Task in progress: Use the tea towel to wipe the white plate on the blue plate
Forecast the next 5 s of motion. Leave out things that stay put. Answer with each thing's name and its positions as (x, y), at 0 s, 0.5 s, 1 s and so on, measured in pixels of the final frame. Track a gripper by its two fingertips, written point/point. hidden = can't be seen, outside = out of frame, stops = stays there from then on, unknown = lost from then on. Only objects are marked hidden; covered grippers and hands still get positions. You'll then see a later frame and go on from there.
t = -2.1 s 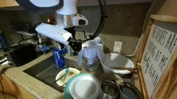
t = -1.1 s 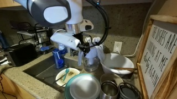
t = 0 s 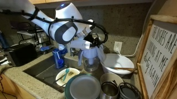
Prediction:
white striped tea towel: (98, 48) (99, 49) (101, 50) (101, 50) (101, 50) (101, 50) (89, 54) (80, 63) (77, 72) (80, 81) (81, 87)
gripper: (99, 47)/(89, 46) (99, 41)/(90, 41) (101, 46)/(95, 46) (100, 45)/(99, 45) (99, 44)/(98, 44) (98, 41)/(96, 41) (88, 42)/(87, 42) (79, 48)/(78, 47) (77, 61)/(76, 60) (81, 73)/(80, 72) (80, 81)/(79, 80)

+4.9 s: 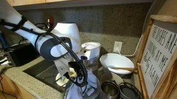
white striped tea towel: (81, 87) (81, 88) (82, 89) (83, 87) (82, 84) (82, 85) (83, 87) (83, 87) (83, 86) (84, 87) (86, 84)
gripper: (81, 79)/(80, 78) (78, 86)/(77, 84) (83, 92)/(82, 91) (90, 80)/(89, 79) (81, 74)/(80, 74) (78, 81)/(78, 80) (82, 87)/(81, 86) (88, 84)/(87, 83) (86, 80)/(86, 79) (83, 78)/(83, 77) (89, 71)/(88, 70)

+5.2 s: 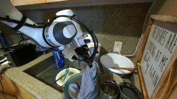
white striped tea towel: (87, 82) (92, 73) (96, 65) (101, 57) (100, 52) (99, 49) (98, 49) (98, 50) stops
gripper: (91, 67)/(90, 66) (95, 56)/(94, 56) (99, 48)/(98, 48) (101, 43)/(100, 43) (98, 38)/(98, 39) (95, 37)/(94, 37) (92, 37)/(91, 37) (93, 38)/(89, 39) (94, 39)/(87, 39) (91, 39)/(84, 39) (88, 40)/(81, 40)

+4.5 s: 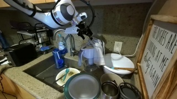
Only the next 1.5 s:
gripper: (92, 39)/(84, 39) (89, 40)/(81, 39) (84, 43)/(76, 42) (78, 46)/(70, 44)

